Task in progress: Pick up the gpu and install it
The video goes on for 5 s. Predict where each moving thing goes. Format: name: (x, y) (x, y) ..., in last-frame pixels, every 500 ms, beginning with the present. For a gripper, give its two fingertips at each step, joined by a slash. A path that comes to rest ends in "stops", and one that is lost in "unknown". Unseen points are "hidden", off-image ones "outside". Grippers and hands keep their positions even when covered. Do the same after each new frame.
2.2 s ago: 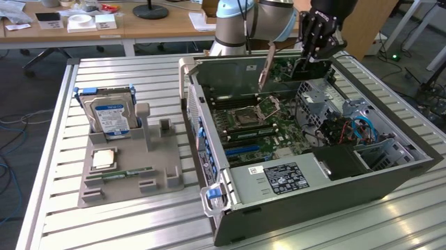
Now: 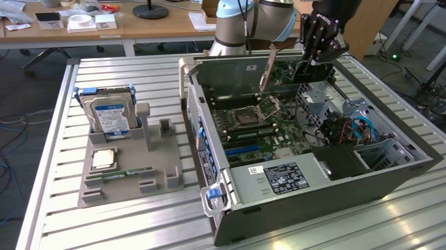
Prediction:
graphics card: (298, 72) (296, 74) (295, 77) (294, 79) (293, 81) (292, 81) (290, 82) (289, 83) stops
gripper: (304, 67)/(308, 72) (303, 70)/(306, 75) (302, 73)/(305, 78) (301, 75)/(304, 80) (301, 76)/(304, 80) (299, 76)/(303, 81) (298, 76)/(301, 81) (296, 79)/(299, 83) stops

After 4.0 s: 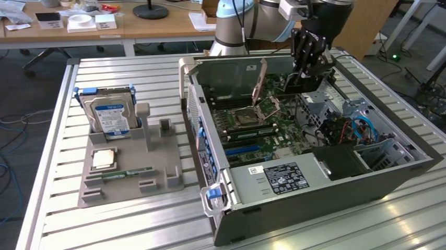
graphics card: (287, 84) (287, 84) (287, 85) (287, 85) (286, 85) (286, 86) (285, 87) (285, 87) (284, 89) stops
gripper: (295, 79)/(299, 84) (295, 80)/(298, 84) (295, 80)/(298, 85) (295, 81)/(298, 85) (294, 81)/(298, 86) (294, 82)/(297, 86) (294, 82)/(297, 87) (293, 83)/(296, 87) (291, 84)/(295, 89) stops

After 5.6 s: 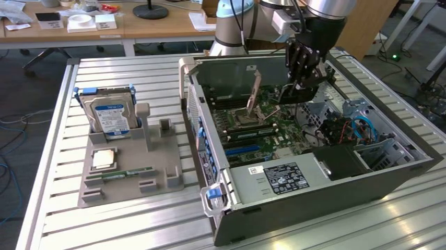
graphics card: (282, 95) (281, 98) (279, 99) (277, 101) (276, 102) (275, 103) (274, 104) (274, 105) (274, 107) (272, 109) (271, 111)
gripper: (290, 90)/(293, 95) (289, 92)/(292, 97) (287, 94)/(291, 99) (285, 95)/(288, 100) (283, 96)/(287, 101) (283, 96)/(287, 101) (283, 98)/(286, 103) (282, 100)/(285, 105) (282, 102)/(285, 107) (281, 104)/(284, 109) (280, 105)/(283, 111)

